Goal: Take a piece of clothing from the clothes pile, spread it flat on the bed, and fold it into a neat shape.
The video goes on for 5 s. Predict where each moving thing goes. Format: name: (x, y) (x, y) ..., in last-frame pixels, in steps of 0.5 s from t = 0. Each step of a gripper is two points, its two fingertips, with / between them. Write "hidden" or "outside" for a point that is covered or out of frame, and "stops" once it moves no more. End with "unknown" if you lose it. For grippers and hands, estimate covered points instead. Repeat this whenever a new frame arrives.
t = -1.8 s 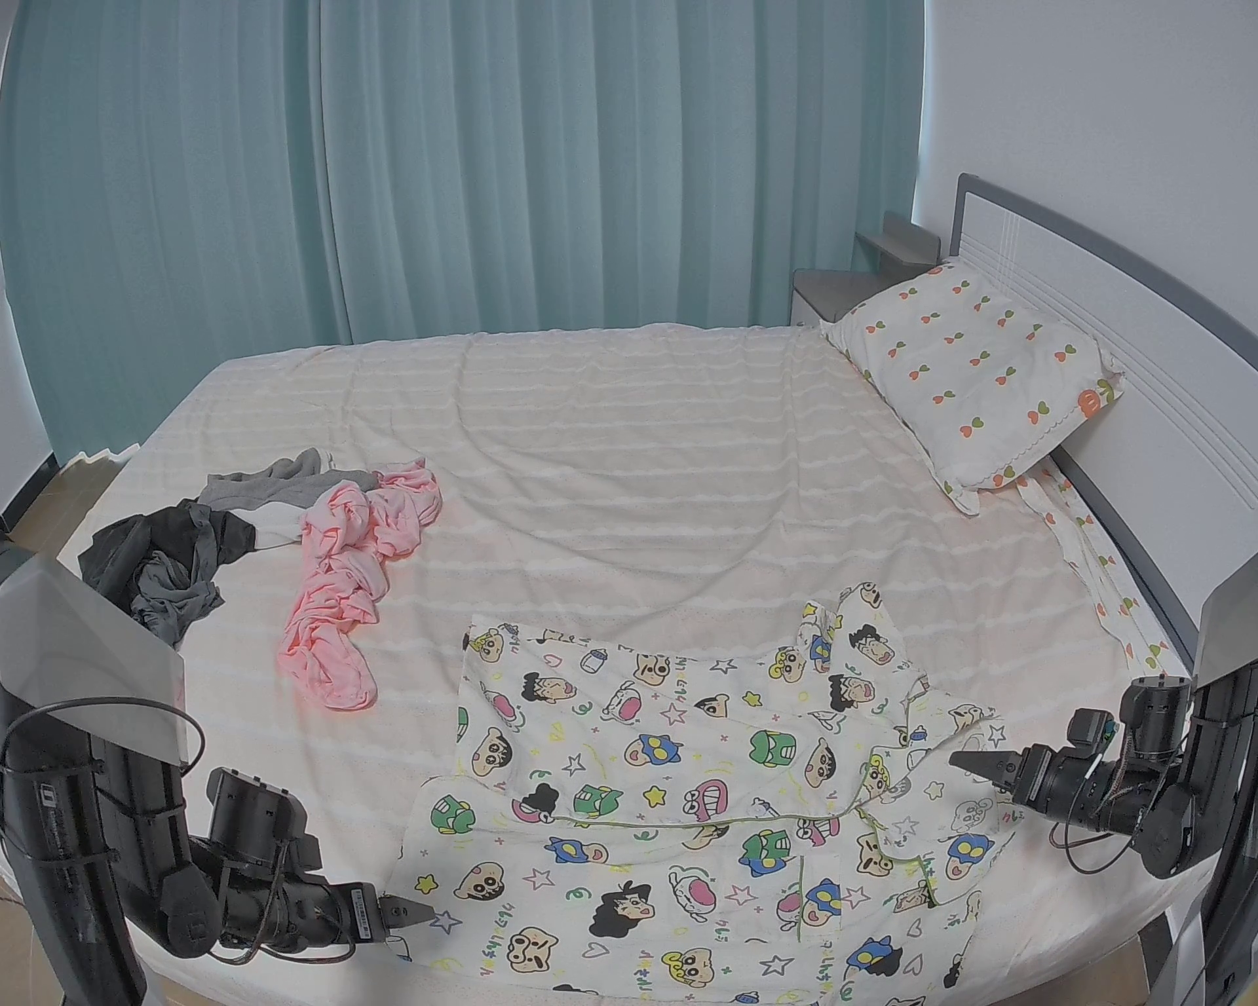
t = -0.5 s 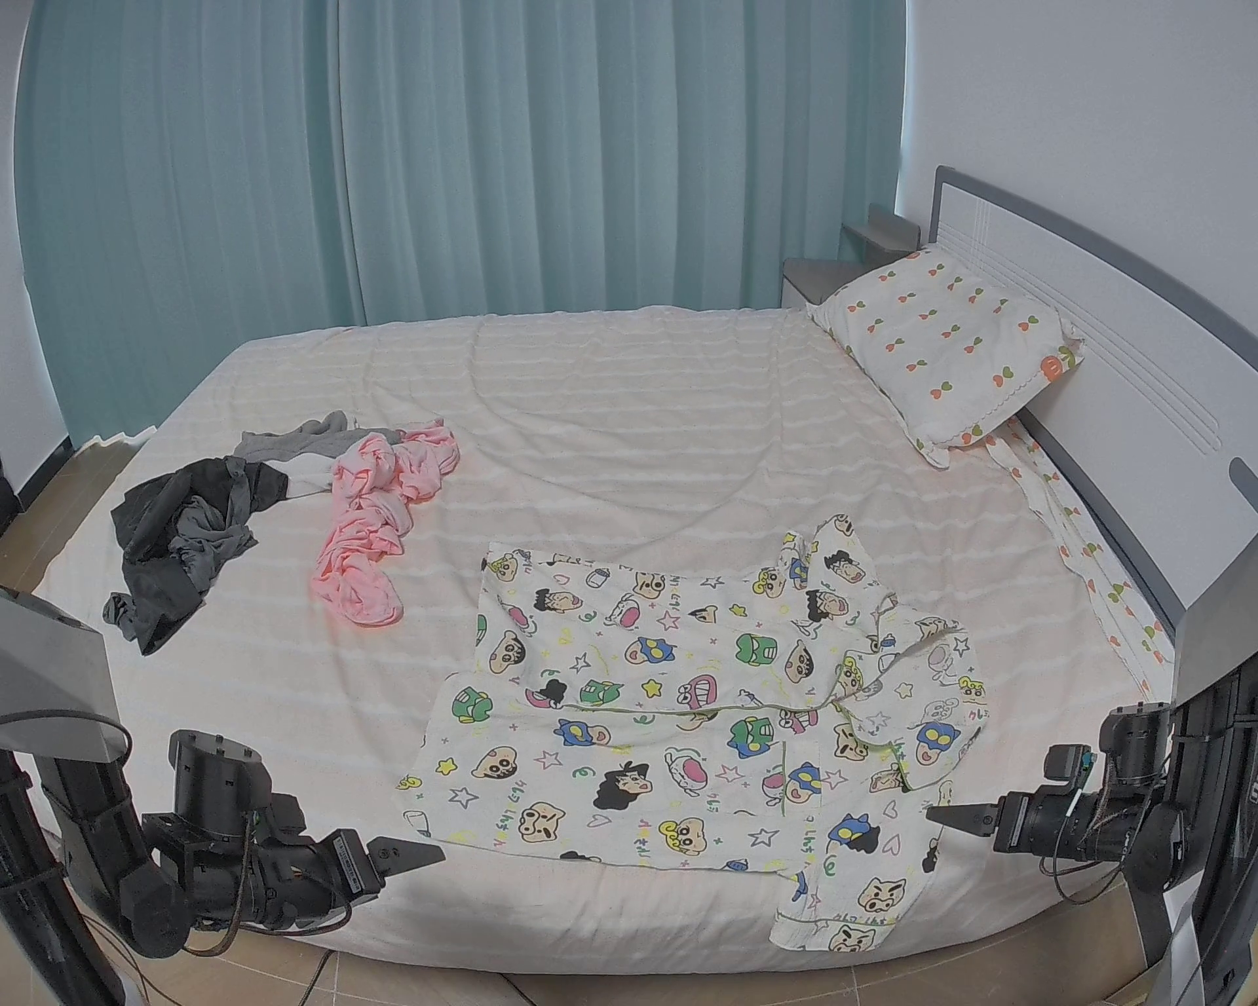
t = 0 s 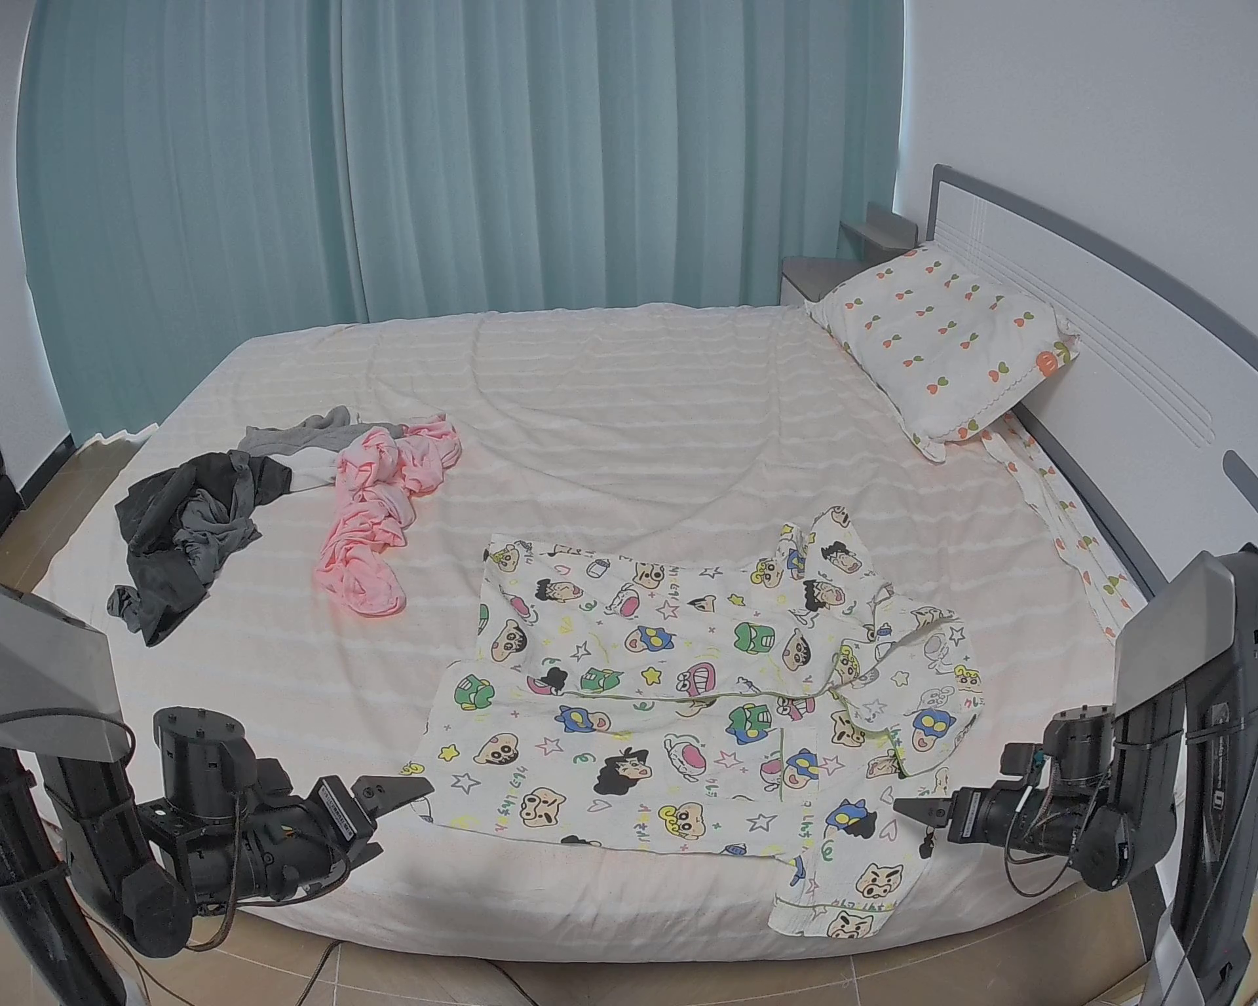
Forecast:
white cartoon-print pajama shirt: (700, 713) (700, 713) (700, 713) (700, 713) (700, 713) (701, 724) (707, 779) (711, 826) (711, 840) (710, 846) (710, 850)
robot's left gripper: (378, 847)/(427, 789) (378, 850)/(428, 791) (375, 849)/(425, 790) (374, 848)/(424, 790) (377, 851)/(428, 794) (388, 852)/(441, 797) stops
robot's right gripper: (893, 803)/(950, 804) (875, 806)/(934, 806) (922, 816)/(925, 816) (937, 834)/(940, 834) (916, 811)/(969, 802) (937, 729)/(988, 728) (931, 684)/(982, 689) (911, 617)/(964, 634) (878, 580)/(934, 601) (860, 599)/(916, 618) (876, 627)/(883, 629)

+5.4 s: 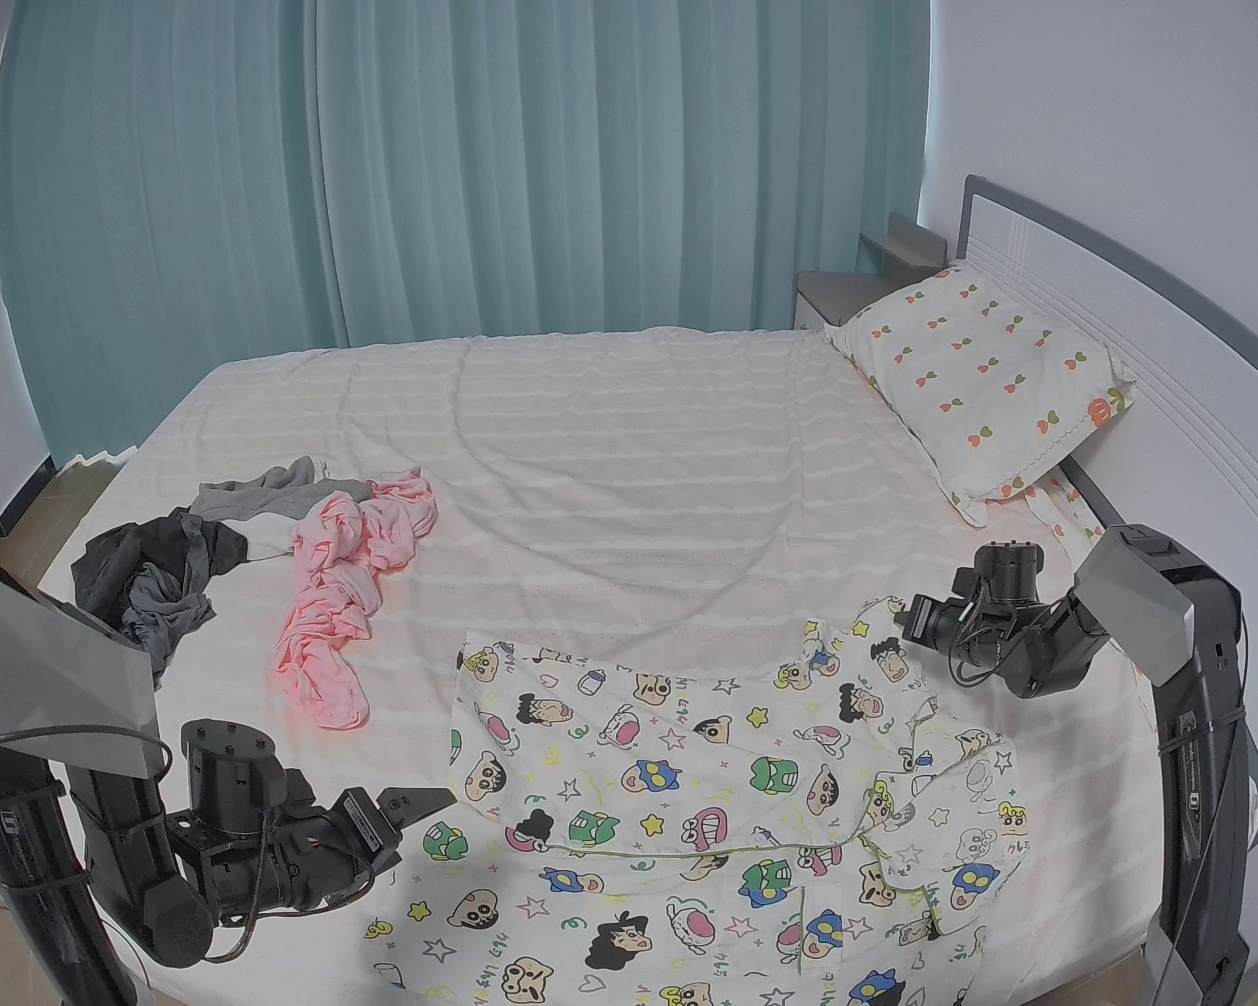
white cartoon-print pajama shirt: (710, 849) (712, 845) (712, 845) (712, 845) (712, 845) (712, 845) (711, 845) (710, 845) (709, 837) (706, 798) (702, 760)
robot's left gripper: (396, 856)/(448, 800) (393, 856)/(446, 800) (393, 856)/(446, 800) (393, 856)/(446, 800) (392, 858)/(445, 802) (392, 861)/(446, 805) (393, 862)/(446, 806) (393, 862)/(447, 806) (397, 864)/(451, 809) (402, 865)/(456, 808) (398, 888)/(457, 833)
robot's right gripper: (905, 615)/(907, 616) (923, 629)/(935, 634) (895, 573)/(948, 598) (819, 578)/(881, 598) (800, 610)/(865, 625) (800, 620)/(850, 628) (820, 605)/(824, 606) (800, 588)/(817, 590) (789, 608)/(854, 626) (850, 662)/(913, 686) (940, 746)/(991, 770)

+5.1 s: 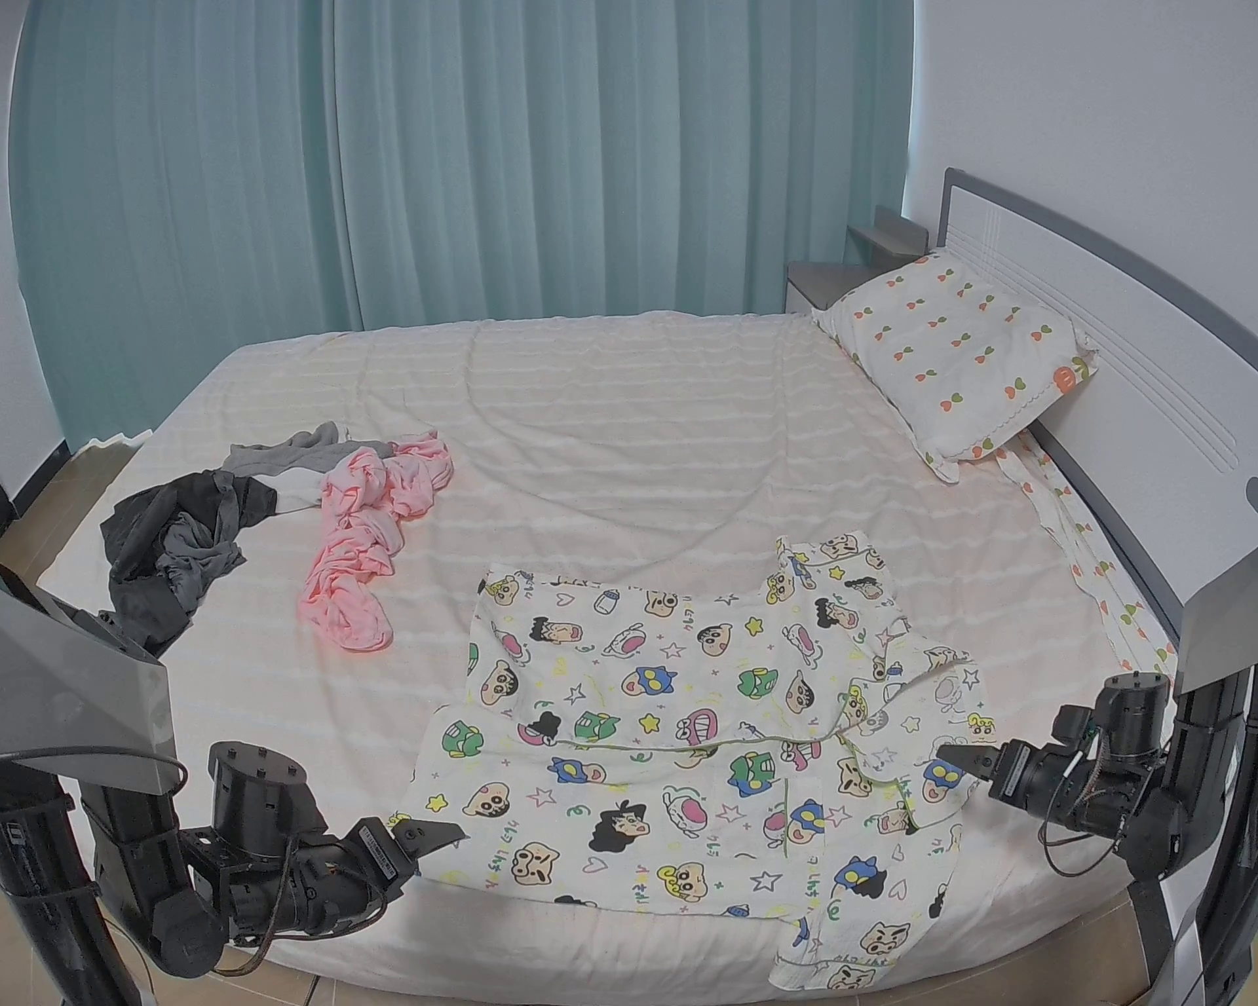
robot's left gripper: (397, 893)/(457, 839) (373, 868)/(445, 831) (394, 817)/(475, 805) (407, 797)/(488, 790) (441, 808)/(445, 808) (426, 804)/(430, 803) (436, 807)/(439, 806) (436, 808)/(439, 808) (432, 821)/(436, 820) (422, 807)/(426, 807) (424, 833)/(428, 832)
robot's right gripper: (943, 755)/(994, 779) (942, 787)/(993, 809) (934, 807)/(988, 826) (926, 813)/(982, 830) (931, 811)/(987, 829) (916, 862)/(973, 848) (886, 860)/(941, 839) (862, 866)/(910, 843) (884, 859)/(886, 858) (909, 848)/(910, 847) (916, 835)/(917, 835)

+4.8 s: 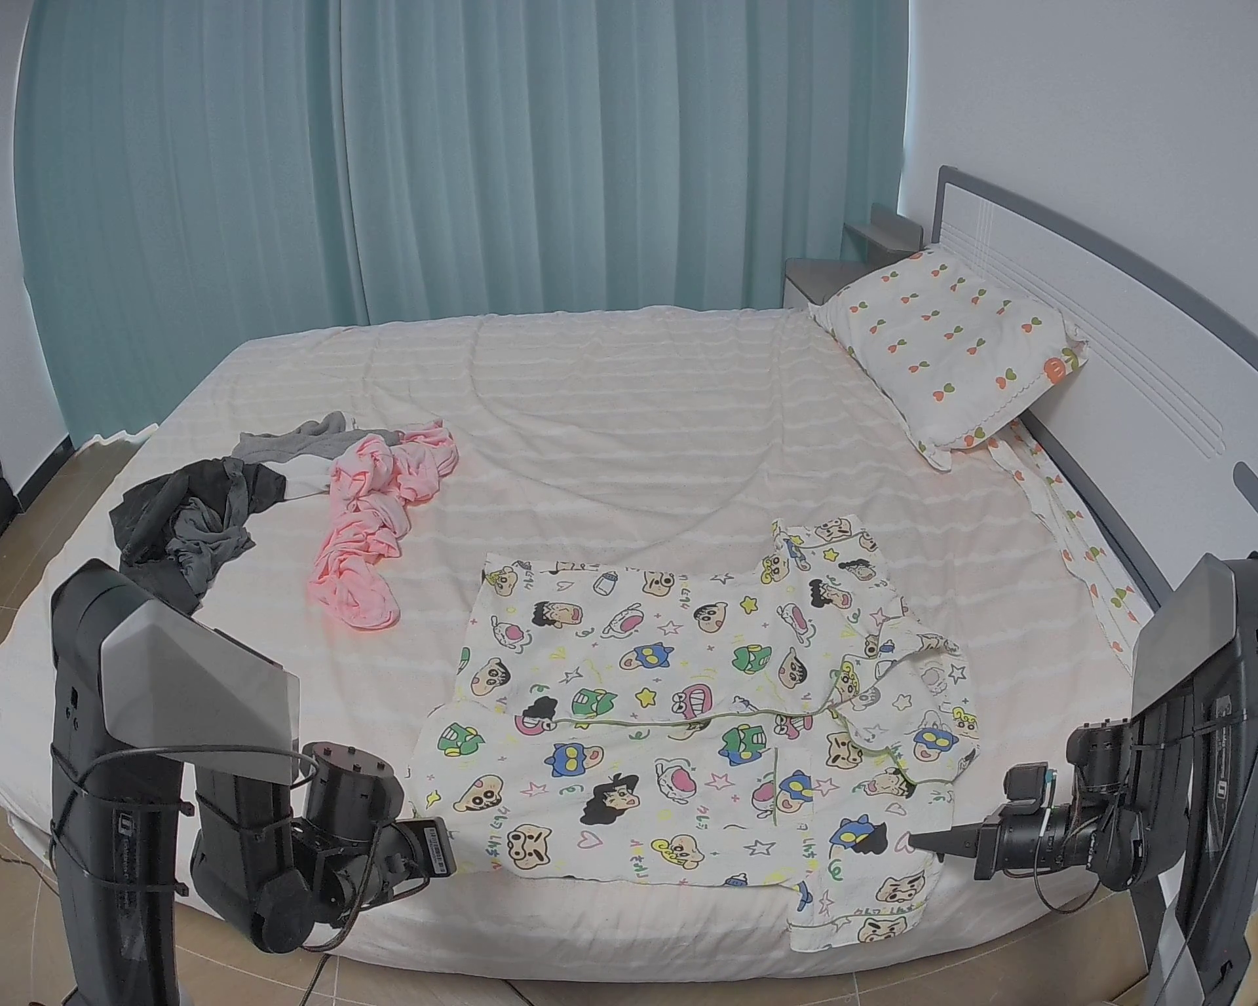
white cartoon-print pajama shirt: (696, 731) (699, 728) (703, 723) (709, 716) (715, 709) (711, 713) (711, 713) (715, 701) (717, 683) (715, 670) (715, 670)
robot's left gripper: (424, 830)/(428, 830) (426, 815)/(431, 815) (427, 791)/(431, 790) (432, 799)/(436, 798) (443, 775)/(447, 773) (432, 797)/(436, 795) (428, 813)/(432, 811) (441, 763)/(445, 760) (449, 733)/(452, 731) (468, 701)/(474, 696) (422, 709)/(480, 647)
robot's right gripper: (913, 838)/(914, 838) (922, 826)/(923, 826) (929, 795)/(930, 795) (930, 770)/(930, 769) (941, 755)/(942, 755) (947, 772)/(948, 772) (948, 783)/(948, 783) (947, 739)/(947, 739) (939, 706)/(940, 707) (933, 687)/(935, 688) (926, 668)/(962, 690)

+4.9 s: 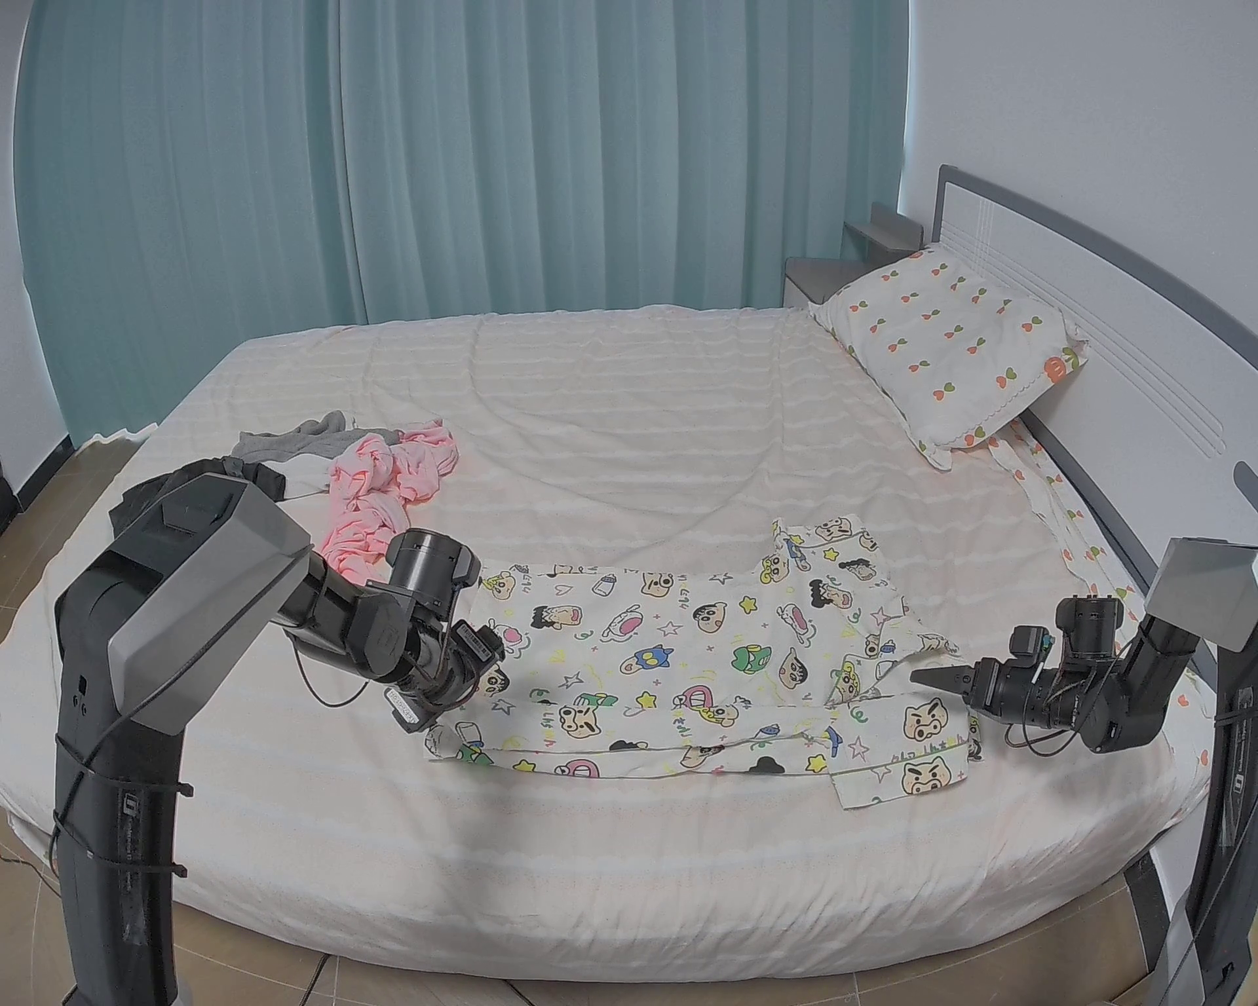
robot's left gripper: (429, 717)/(491, 657) (396, 679)/(446, 607) (369, 717)/(414, 634) (365, 784)/(400, 699) (362, 804)/(397, 721) (363, 807)/(397, 724) stops
robot's right gripper: (918, 673)/(953, 692) (967, 650)/(999, 679) (920, 653)/(958, 695) (774, 654)/(833, 703) (747, 700)/(812, 743) (737, 721)/(806, 761) (735, 706)/(802, 749) (729, 677)/(795, 722) (736, 669)/(802, 715) (723, 700)/(792, 745) (740, 649)/(802, 699)

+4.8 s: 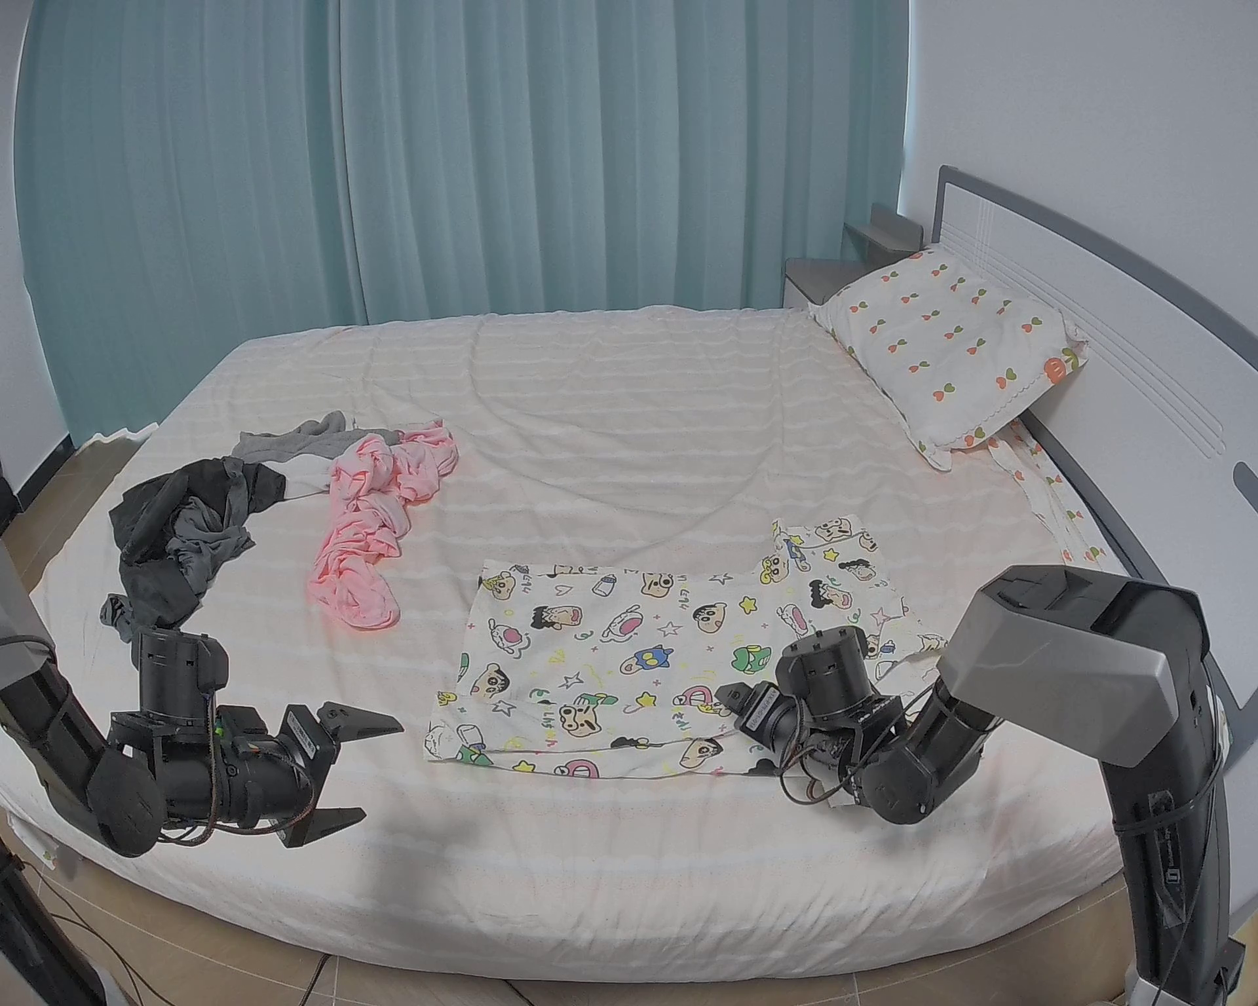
white cartoon-print pajama shirt: (715, 668) (714, 666) (714, 664) (714, 664) (714, 664) (714, 664) (714, 667) (716, 683) (717, 699) stops
robot's left gripper: (363, 813)/(398, 731) (364, 815)/(400, 733) (365, 816)/(401, 735) (366, 818)/(402, 736) (366, 818)/(402, 737) (366, 820)/(402, 738) (370, 821)/(406, 739) (373, 822)/(410, 740) (382, 825)/(423, 745) (457, 817)/(528, 755) (477, 794)/(551, 738)
robot's right gripper: (727, 684)/(793, 730) (743, 630)/(804, 681) (748, 624)/(809, 676) (695, 658)/(768, 703) (603, 679)/(683, 719) (571, 678)/(649, 715) (585, 622)/(657, 663) (630, 624)/(703, 669) (689, 691)/(761, 732) (704, 699)/(777, 736) (704, 685)/(777, 723)

